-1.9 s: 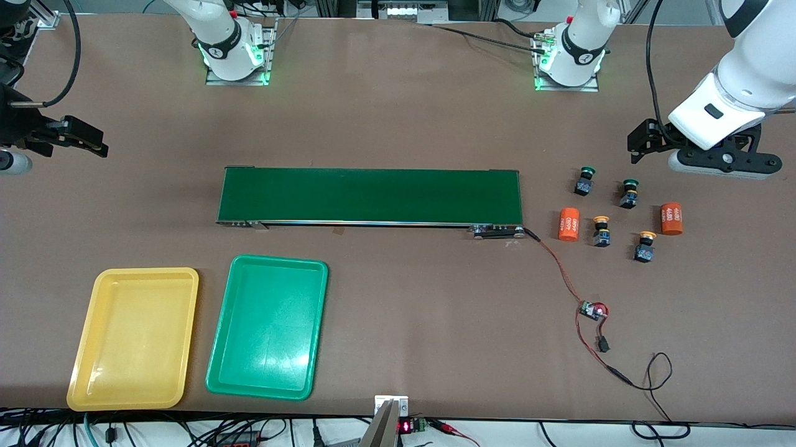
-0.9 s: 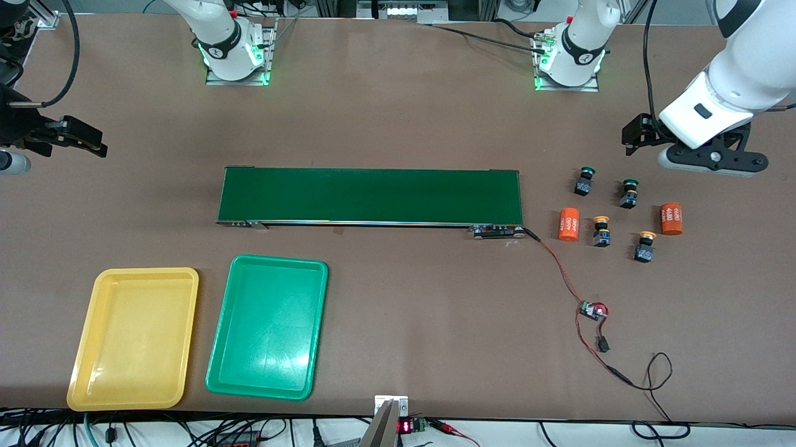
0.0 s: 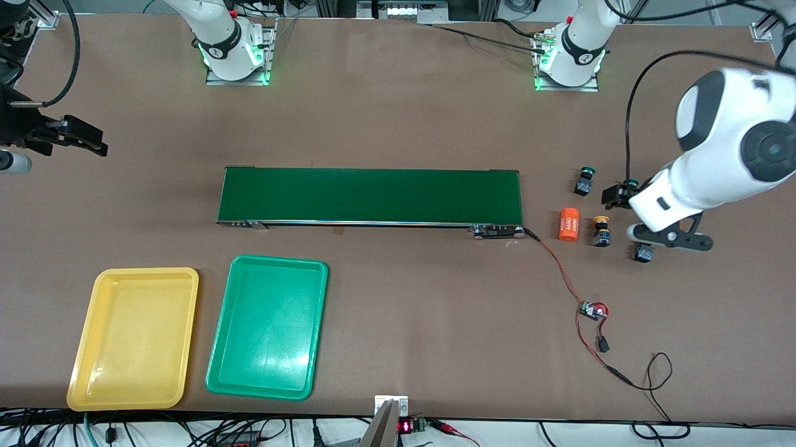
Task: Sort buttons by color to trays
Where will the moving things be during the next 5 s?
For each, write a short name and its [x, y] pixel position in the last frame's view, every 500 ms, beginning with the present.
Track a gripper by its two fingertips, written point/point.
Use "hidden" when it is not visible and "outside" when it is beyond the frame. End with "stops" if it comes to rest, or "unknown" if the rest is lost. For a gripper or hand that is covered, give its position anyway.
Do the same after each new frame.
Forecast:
orange cylinder: [568, 223] [568, 223] [568, 223] [570, 223] [570, 222] [548, 218] [522, 216] [496, 206] [485, 200] [480, 198] [474, 198]
robot's left gripper: [608, 206]/[651, 213] [576, 222]/[612, 229] [561, 227]/[593, 234] [560, 228]/[584, 233] [569, 226]/[586, 230] [555, 206]/[572, 218] [516, 204]/[520, 222] [495, 198]/[496, 216] [486, 190]/[485, 207] [488, 183]/[486, 216] [519, 190]/[524, 226]

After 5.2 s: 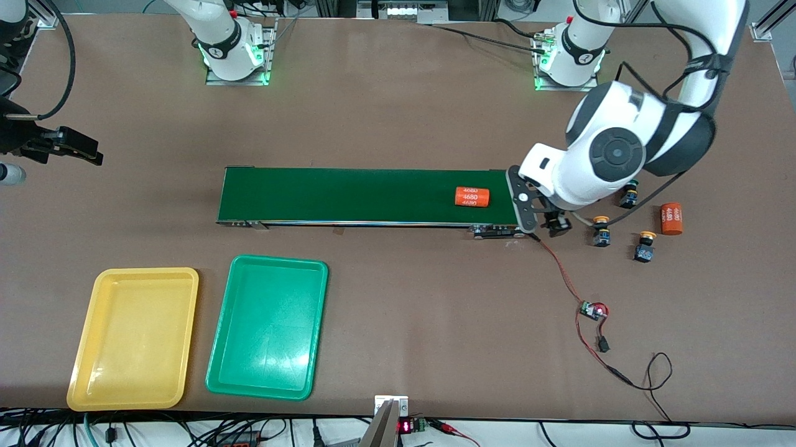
orange cylinder: [471, 197] [464, 197] [457, 196] [449, 196] [442, 196] [434, 196] [427, 196] [420, 196] [412, 195] [405, 195] [397, 195]
yellow push button: [601, 231] hidden hidden hidden [601, 231] [601, 231] [601, 231] [595, 229] [574, 217] hidden hidden
robot's left gripper: [533, 187]/[544, 224] [555, 192]/[586, 222] [574, 211]/[613, 235] [588, 228]/[629, 230] [589, 243]/[623, 242] [588, 241]/[620, 240] [590, 237]/[608, 236] [590, 239]/[602, 239] [576, 228]/[589, 228] [518, 205]/[531, 205] [468, 193]/[481, 192]

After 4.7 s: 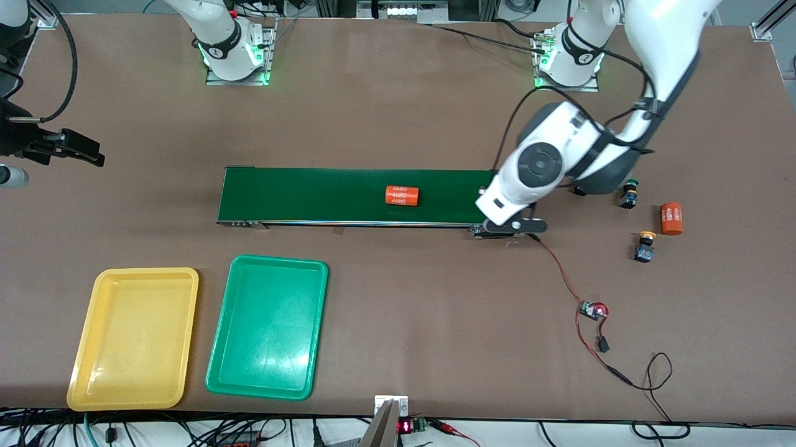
orange cylinder: [402, 195] [394, 195] [387, 194] [380, 193] [372, 192] [364, 192] [357, 192] [350, 192] [343, 192] [335, 192] [328, 192]
yellow push button: hidden hidden hidden [452, 187] [445, 187] [438, 187] [431, 187] [423, 187] [416, 187] [409, 187] [401, 187]
yellow push button: [644, 247] [644, 247] [644, 247] [644, 247] [644, 247] [644, 247] [644, 247] [641, 246] [628, 241] hidden hidden
robot's left gripper: [494, 198]/[506, 198] [461, 191]/[474, 191] [455, 196]/[486, 194] [475, 209]/[512, 203] [560, 233]/[599, 232] [625, 251]/[662, 255] [628, 257]/[663, 265] [624, 246]/[651, 255] [622, 251]/[636, 256] [582, 226]/[597, 229] [495, 202]/[510, 203]
robot's right gripper: [50, 160]/[100, 162] [50, 160]/[100, 162] [50, 160]/[100, 162] [51, 160]/[100, 162] [44, 159]/[94, 162] [40, 161]/[90, 161] [44, 163]/[94, 163] [56, 164]/[105, 163] [81, 155]/[130, 156] [90, 135]/[136, 135] [172, 125]/[213, 126]

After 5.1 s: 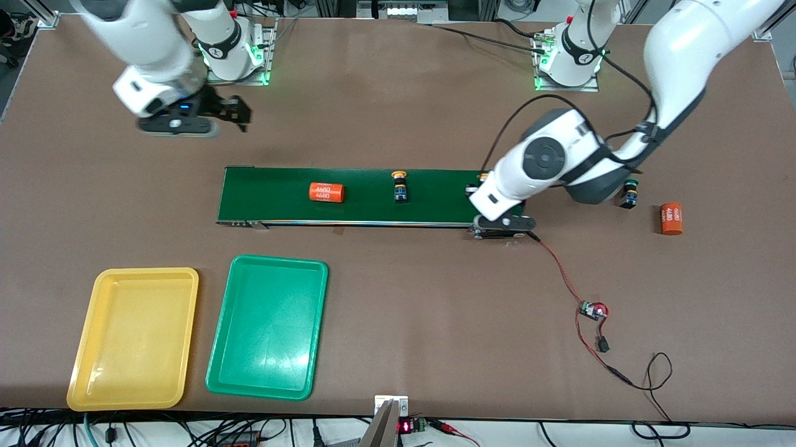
orange cylinder: [326, 192] [318, 192] [312, 192] [303, 191] [296, 191] [289, 191] [282, 191] [274, 191] [267, 191] [260, 191] [253, 191]
yellow push button: [399, 187] [392, 187] [384, 187] [377, 186] [369, 186] [362, 186] [354, 186] [348, 186] [341, 187] [334, 187] [329, 185]
yellow push button: hidden hidden [463, 196] [455, 195] [448, 195] [441, 195] [434, 195] [426, 195] [419, 195] [412, 195] [406, 195]
robot's left gripper: [477, 198]/[492, 199] [461, 201]/[477, 202] [472, 212]/[506, 211] [518, 224]/[556, 227] [573, 234]/[611, 240] [638, 223]/[677, 231] [661, 216]/[696, 228] [650, 214]/[681, 224] [658, 225]/[674, 230] [640, 224]/[656, 234] [578, 214]/[586, 230]
robot's right gripper: [200, 127]/[241, 129] [232, 141]/[271, 143] [257, 155]/[294, 157] [284, 158]/[320, 156] [293, 174]/[328, 171] [295, 176]/[329, 173] [300, 175]/[334, 171] [298, 180]/[333, 176] [305, 186]/[339, 183] [307, 189]/[340, 185] [306, 200]/[338, 196]

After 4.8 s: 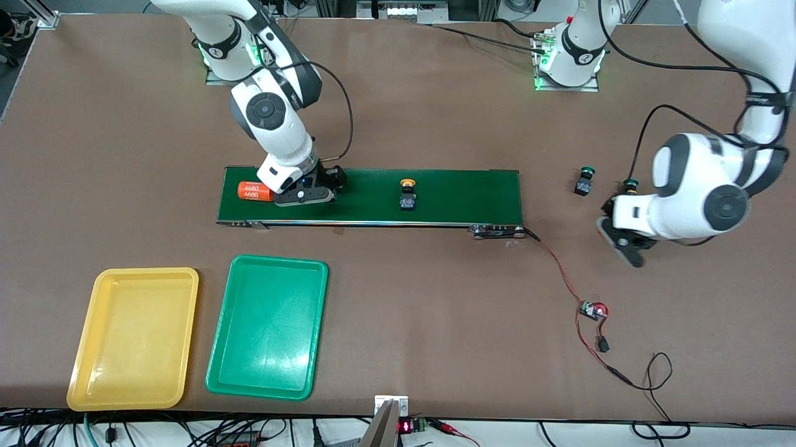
orange cylinder: [255, 191] [249, 191] [240, 192] [234, 192] [227, 192] [218, 193] [202, 189] [194, 186] [194, 186] hidden [194, 186]
orange cylinder: hidden [527, 209] [491, 199] [484, 199] [477, 199] [469, 198] [462, 197] [454, 197] [446, 197] [439, 196] [431, 195]
yellow push button: [331, 185] [326, 185] [313, 196] [236, 227] [179, 255] [153, 277] [151, 291] [155, 297] stops
yellow push button: [408, 195] [400, 195] [393, 194] [386, 194] [379, 194] [371, 194] [364, 194] [356, 194] [348, 194] [340, 194] [333, 194]
robot's left gripper: [601, 217]/[613, 232] [521, 199]/[524, 216] [488, 192]/[488, 208] [486, 186]/[487, 216] [511, 185]/[523, 218] [560, 196]/[591, 221] [579, 185]/[616, 190] [567, 182]/[599, 189] [564, 181]/[594, 190] [567, 182]/[587, 189] [578, 188]/[591, 192]
robot's right gripper: [304, 196]/[337, 192] [313, 203]/[331, 201] [305, 215]/[318, 214] [243, 246]/[257, 246] [176, 275]/[191, 272] [146, 294]/[160, 292] [143, 302]/[156, 300] [135, 303]/[164, 298] [149, 292]/[187, 290] [200, 238]/[238, 239] [263, 203]/[300, 206]

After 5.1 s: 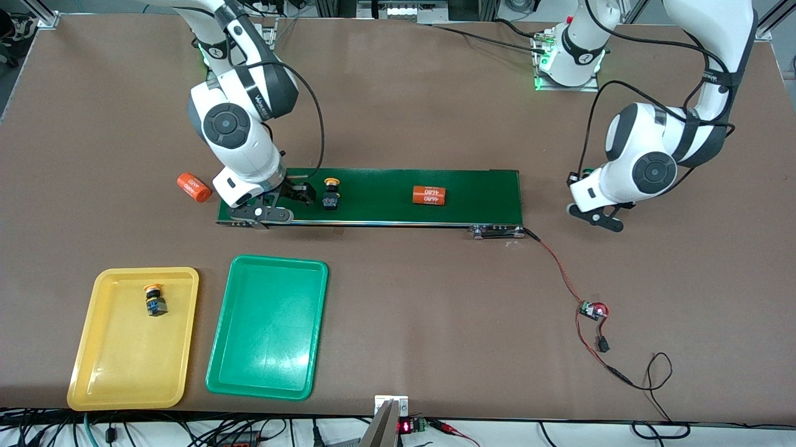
orange cylinder: [429, 195] [422, 193] [414, 191] [407, 192] [399, 192] [393, 192] [386, 191] [379, 191] [371, 191] [364, 191] [357, 191]
yellow push button: [331, 194] [325, 194] [318, 195] hidden hidden hidden [178, 267] [167, 284] [166, 294] [166, 298] [164, 301]
green push button: [583, 181] [538, 186] [494, 191] [487, 191] [480, 191] [474, 191] [466, 191] [460, 191] [452, 191] [445, 191] [437, 191]
green push button: [629, 194] [629, 194] [629, 194] [629, 194] hidden [629, 194] [629, 194] [627, 194] [620, 195] [589, 195] [548, 194]
robot's left gripper: [575, 188]/[589, 193] [511, 184]/[525, 188] [485, 197]/[500, 200] [493, 190]/[526, 196] [579, 199]/[616, 202] [618, 201]/[654, 207] [613, 192]/[646, 199] [614, 195]/[635, 199] [618, 201]/[630, 203] [561, 203]/[574, 205] [507, 197]/[519, 199]
robot's right gripper: [268, 201]/[304, 205] [286, 198]/[321, 203] [296, 203]/[330, 206] [304, 208]/[324, 210] [291, 215]/[306, 216] [230, 242]/[248, 242] [180, 283]/[197, 280] [156, 309]/[173, 303] [154, 317]/[171, 311] [142, 321]/[176, 310] [158, 304]/[197, 298]

